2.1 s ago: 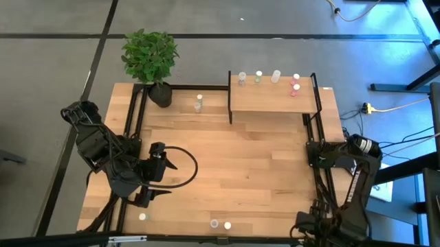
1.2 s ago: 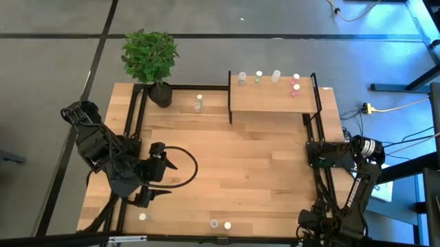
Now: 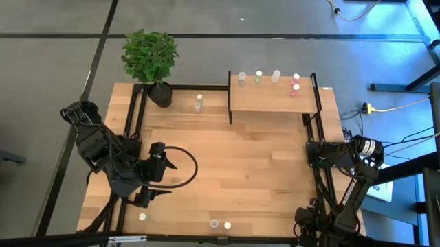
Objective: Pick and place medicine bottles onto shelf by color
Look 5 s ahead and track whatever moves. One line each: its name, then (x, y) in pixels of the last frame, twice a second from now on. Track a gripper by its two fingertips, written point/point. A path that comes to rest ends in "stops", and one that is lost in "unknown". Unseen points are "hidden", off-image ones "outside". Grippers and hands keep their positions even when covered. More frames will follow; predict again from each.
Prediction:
robot's left gripper: (177, 170)/(171, 192) (177, 170)/(171, 192) (177, 170)/(171, 192) (178, 169)/(171, 191) (182, 166)/(178, 188) (190, 143)/(194, 165) (194, 122)/(201, 142) (195, 110)/(204, 128) stops
robot's right gripper: (299, 226)/(302, 218) (297, 227)/(299, 220) (288, 231)/(291, 224) (278, 212)/(284, 206) (258, 172)/(265, 166) (253, 121)/(258, 116) (265, 85)/(271, 80) (274, 88)/(279, 83) (278, 94)/(283, 89) (274, 89)/(279, 85) (275, 91)/(280, 87)

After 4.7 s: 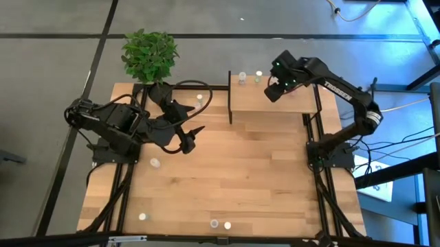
robot's left gripper: (195, 109)/(205, 126) (195, 109)/(205, 126) (195, 109)/(205, 126) (195, 109)/(205, 126) (195, 109)/(205, 126) (195, 109)/(205, 126) (195, 109)/(205, 126) (195, 109)/(205, 126) (193, 105)/(204, 122) (192, 92)/(204, 108) (187, 77)/(200, 91)
robot's right gripper: (275, 90)/(280, 86) (274, 91)/(280, 87) (274, 92)/(279, 88) (274, 93)/(280, 89) (273, 90)/(279, 87) (272, 91)/(279, 86) (274, 94)/(280, 88) (267, 95)/(269, 87) (264, 99)/(263, 89) (259, 98)/(258, 89) (260, 94)/(259, 85)

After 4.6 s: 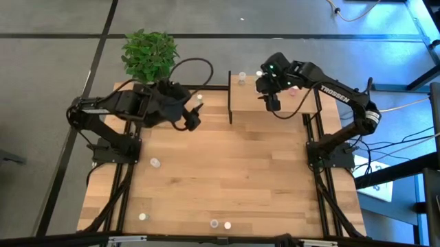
robot's left gripper: (191, 88)/(203, 104) (185, 75)/(199, 88) (182, 70)/(197, 82) (182, 70)/(197, 82) (182, 70)/(197, 82) (182, 70)/(197, 82) (184, 71)/(198, 84) stops
robot's right gripper: (258, 98)/(257, 89) (260, 94)/(259, 86) (260, 95)/(258, 87) (260, 96)/(258, 87) (262, 96)/(259, 88) (264, 96)/(260, 88) (263, 101)/(261, 92) (260, 91)/(265, 85) (258, 87)/(264, 83) (261, 89)/(268, 84) (260, 93)/(267, 88)

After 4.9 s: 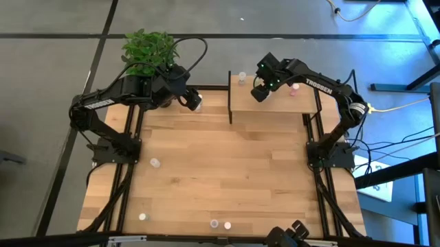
translucent white medicine bottle: (265, 93) (266, 94) (270, 97) hidden hidden hidden hidden (292, 174) (287, 180) stops
robot's left gripper: (185, 73)/(199, 86) (185, 73)/(199, 86) (186, 74)/(200, 87) (186, 74)/(200, 87) (191, 85)/(201, 99) (196, 106)/(204, 122) (196, 122)/(203, 140) (196, 135)/(202, 154) stops
robot's right gripper: (260, 92)/(267, 87) (261, 92)/(266, 88) (263, 96)/(268, 92) (267, 111)/(271, 106) (264, 130)/(267, 124) (265, 145)/(268, 138) (275, 164)/(277, 157) (288, 177)/(292, 172) (282, 183)/(287, 179) stops

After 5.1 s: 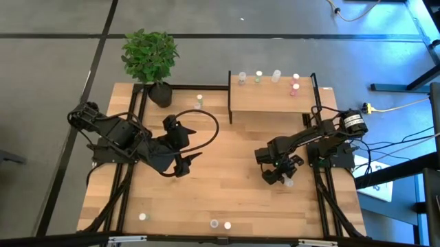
robot's left gripper: (196, 133)/(202, 152) (196, 133)/(202, 152) (196, 133)/(202, 152) (196, 133)/(202, 152) (196, 133)/(202, 152) (196, 132)/(202, 152) (198, 140)/(200, 160) (198, 153)/(194, 173) stops
robot's right gripper: (283, 183)/(288, 180) (283, 184)/(289, 181) (282, 184)/(289, 180) (276, 177)/(283, 172) (272, 173)/(280, 169) (271, 190)/(279, 188) (279, 206)/(287, 204) (278, 206)/(286, 204) (275, 210)/(283, 207) (275, 211)/(282, 209) (268, 202)/(276, 202)

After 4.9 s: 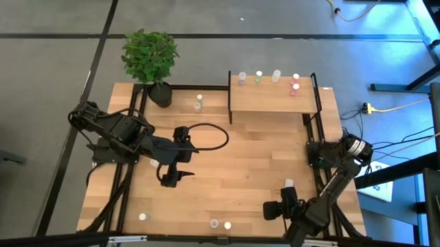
robot's right gripper: (268, 204)/(276, 203) (280, 199)/(288, 200) (288, 193)/(297, 194) (286, 193)/(295, 194) (283, 192)/(294, 193) (283, 191)/(295, 193) (283, 190)/(295, 193) (285, 190)/(293, 192) (284, 193)/(291, 194) (282, 194)/(289, 193) (290, 204)/(297, 203)

